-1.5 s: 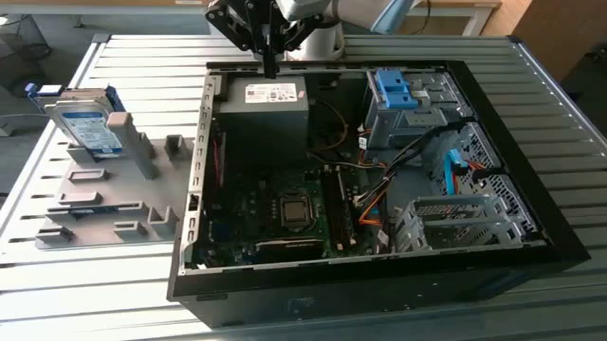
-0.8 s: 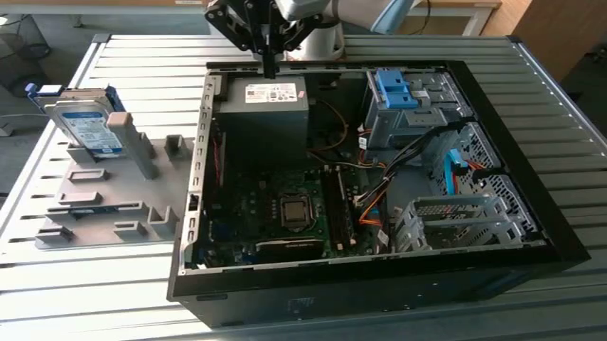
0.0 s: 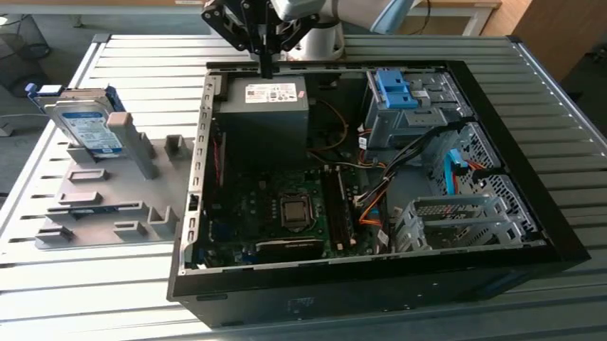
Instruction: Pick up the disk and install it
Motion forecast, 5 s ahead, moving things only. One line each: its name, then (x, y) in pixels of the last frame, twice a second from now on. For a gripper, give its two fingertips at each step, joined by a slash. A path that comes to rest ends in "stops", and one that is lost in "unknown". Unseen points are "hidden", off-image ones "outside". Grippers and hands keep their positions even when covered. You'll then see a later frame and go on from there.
gripper: (268, 75)/(268, 75) (265, 75)/(265, 75) (261, 75)/(260, 75) (256, 75)/(256, 75) (251, 75)/(251, 75) (248, 76)/(247, 76) (245, 76)/(244, 76) (242, 76)/(241, 76) (239, 76)/(238, 76) stops

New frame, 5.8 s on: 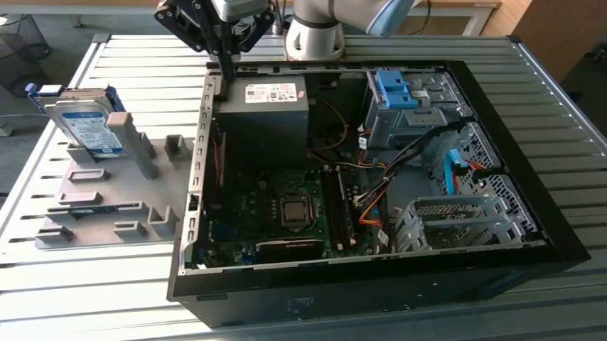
gripper: (231, 76)/(231, 76) (230, 76)/(229, 76) (228, 76)/(227, 76) (226, 76)/(225, 76) (224, 76)/(223, 76) (222, 76)/(221, 76) (219, 77)/(218, 77) (216, 77)/(216, 77) (214, 77)/(213, 77) (211, 77)/(211, 77) (209, 77)/(208, 77)

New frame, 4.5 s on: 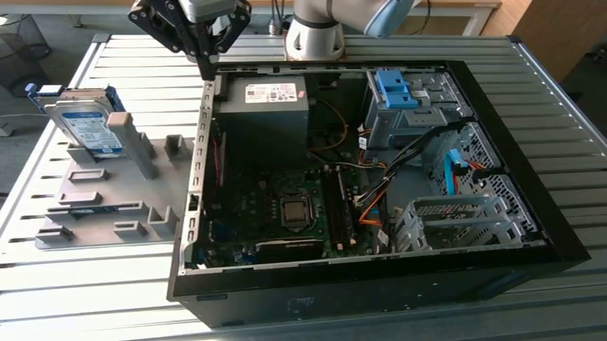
gripper: (211, 77)/(211, 77) (209, 77)/(208, 77) (206, 77)/(206, 77) (204, 77)/(203, 77) (201, 77)/(201, 77) (199, 77)/(198, 77) (196, 77)/(196, 77) (194, 77)/(193, 77) (191, 77)/(191, 77) (189, 77)/(188, 77) (186, 78)/(186, 78)

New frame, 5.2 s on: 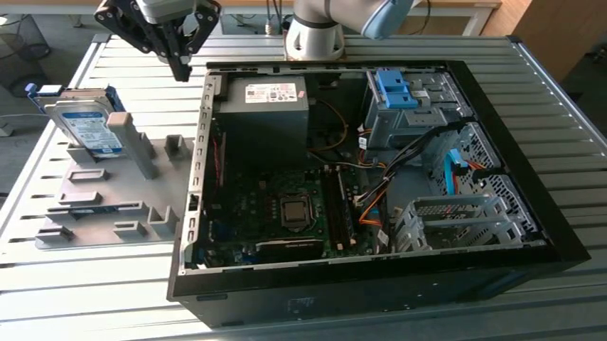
gripper: (185, 78)/(185, 78) (182, 78)/(182, 78) (180, 78)/(179, 78) (176, 78)/(175, 78) (172, 78)/(172, 78) (169, 78)/(169, 78) (166, 78)/(165, 78) (162, 78)/(162, 78) (158, 78)/(158, 78) (155, 79)/(154, 79) (151, 79)/(151, 79)

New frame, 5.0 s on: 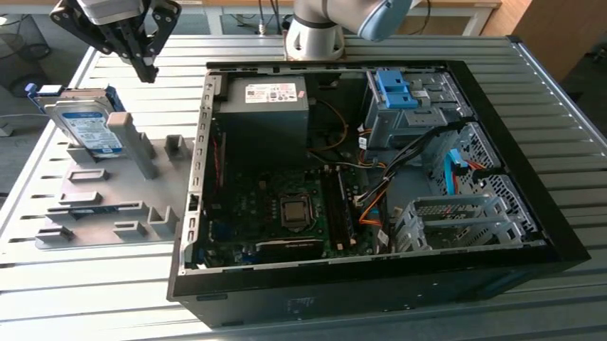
gripper: (151, 79)/(151, 79) (148, 79)/(147, 79) (144, 79)/(143, 79) (140, 79)/(140, 79) (137, 79)/(136, 79) (133, 79)/(132, 79) (128, 79)/(128, 79) (123, 78)/(122, 78) stops

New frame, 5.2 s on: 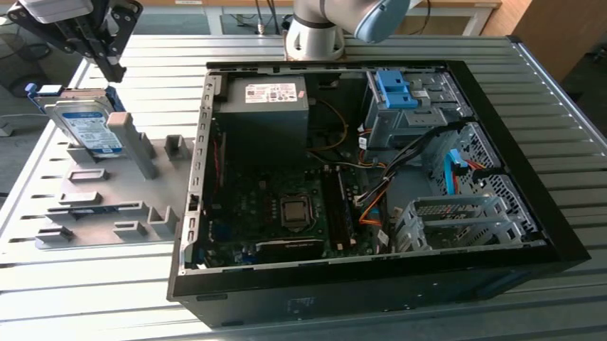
gripper: (118, 78)/(118, 78) (117, 78)/(116, 78) (114, 78)/(114, 78) (111, 78)/(111, 78) (109, 79)/(108, 79) (106, 79)/(105, 79) (103, 79)/(103, 79) (101, 79)/(100, 79) stops

